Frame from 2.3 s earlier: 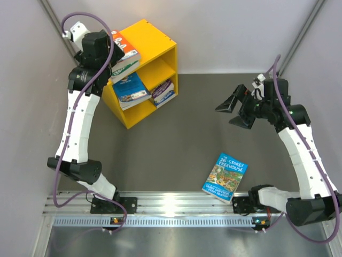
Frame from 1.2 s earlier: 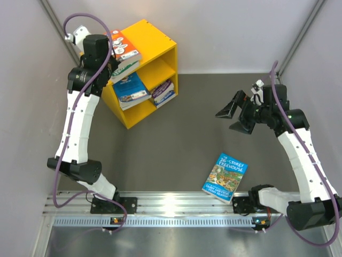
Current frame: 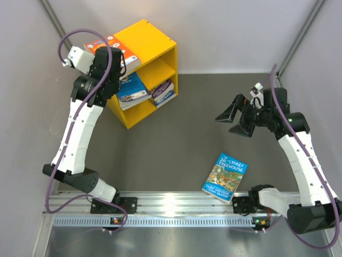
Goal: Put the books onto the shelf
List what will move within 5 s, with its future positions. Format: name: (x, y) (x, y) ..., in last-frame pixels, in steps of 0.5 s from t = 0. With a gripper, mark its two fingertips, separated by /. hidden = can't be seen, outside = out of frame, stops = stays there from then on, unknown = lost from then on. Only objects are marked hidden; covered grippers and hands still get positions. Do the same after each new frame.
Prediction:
blue Treehouse paperback book: (225, 177) (225, 177) (225, 177) (225, 177) (222, 179) (218, 177) (212, 169) (207, 162) (206, 158) (205, 155) (204, 151)
robot's left gripper: (110, 72)/(110, 72) (97, 82)/(109, 61) (110, 64)/(127, 47) (202, 130)/(220, 130) (205, 161)/(220, 162) (201, 173)/(216, 173) (195, 176)/(210, 174) (194, 148)/(213, 154) (192, 148)/(211, 153) (200, 163)/(219, 173) (204, 162)/(220, 173)
robot's right gripper: (217, 119)/(230, 129) (217, 119)/(230, 129) (222, 124)/(239, 135) (229, 150)/(248, 159) (226, 172)/(244, 181) (213, 174)/(229, 184) (209, 176)/(213, 178) (206, 155)/(210, 157) (208, 156)/(213, 157) (208, 152)/(213, 154) (206, 148)/(211, 150)

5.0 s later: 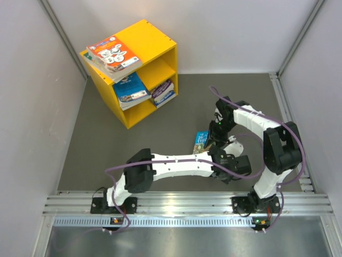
blue Treehouse paperback book: (204, 151) (204, 150) (205, 150) (201, 108) (182, 43) (137, 20) (113, 45) (112, 52) (108, 52) (106, 52) (106, 54)
robot's left gripper: (205, 163)/(221, 173) (199, 161)/(208, 168) (201, 160)/(206, 164) (196, 117)/(202, 117) (180, 53)/(183, 50) (134, 32)/(134, 27) (119, 56)/(120, 52) (118, 62)/(118, 54) (113, 59)/(116, 41) (110, 62)/(121, 43) (95, 67)/(109, 48)
robot's right gripper: (206, 148)/(210, 150) (206, 147)/(210, 149) (202, 139)/(218, 147) (236, 102)/(249, 117) (228, 123)/(241, 138) (225, 127)/(238, 141) (222, 129)/(236, 143) (222, 129)/(236, 143) (222, 131)/(236, 144) (222, 133)/(236, 147) (222, 137)/(236, 151)

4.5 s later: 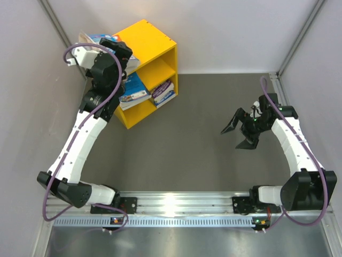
robot's left gripper: (110, 62)/(121, 43) (95, 67)/(109, 48) (86, 63)/(104, 45) (78, 82)/(97, 66) (100, 130)/(119, 120) (109, 148)/(127, 145) (108, 142)/(126, 137) (108, 131)/(124, 126) (104, 134)/(120, 129) (110, 129)/(126, 126) (112, 127)/(128, 125)
robot's right gripper: (222, 133)/(236, 147) (222, 137)/(236, 151) (222, 137)/(235, 151) (214, 92)/(225, 98) (221, 113)/(232, 113) (221, 112)/(230, 110) (221, 112)/(230, 112) (219, 109)/(228, 111) (218, 110)/(228, 114) (217, 107)/(227, 111) (216, 104)/(228, 107)

